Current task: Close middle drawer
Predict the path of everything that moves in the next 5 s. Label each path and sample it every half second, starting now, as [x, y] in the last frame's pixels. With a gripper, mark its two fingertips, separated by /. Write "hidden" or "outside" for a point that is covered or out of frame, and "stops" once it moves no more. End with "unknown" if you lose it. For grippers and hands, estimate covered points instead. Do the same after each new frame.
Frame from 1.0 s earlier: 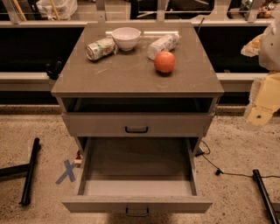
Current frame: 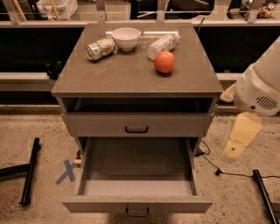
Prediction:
robot gripper: [227, 160]/[221, 98] [200, 193]/[201, 138] [192, 209]/[194, 154] [188, 214]/[191, 159] [182, 218]/[188, 170] [175, 222]/[185, 184] [171, 222]/[182, 192] [169, 222]/[180, 196] [166, 222]/[178, 200] [165, 222]/[175, 204] [165, 222]/[172, 207]

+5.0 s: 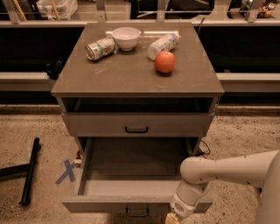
grey drawer with black handle: [137, 174] [137, 174] [137, 174] [137, 169] [138, 163] [138, 158] [138, 153] [138, 150] [138, 146] [138, 143] [138, 140]
robot gripper: [165, 222]/[172, 207] [162, 222]/[169, 203] [161, 222]/[168, 203] [163, 222]/[169, 201] [164, 215]/[169, 194] [165, 202]/[169, 184] [164, 191]/[167, 175] [161, 182]/[165, 167] [159, 172]/[164, 158] [157, 167]/[161, 154] [155, 161]/[159, 149]

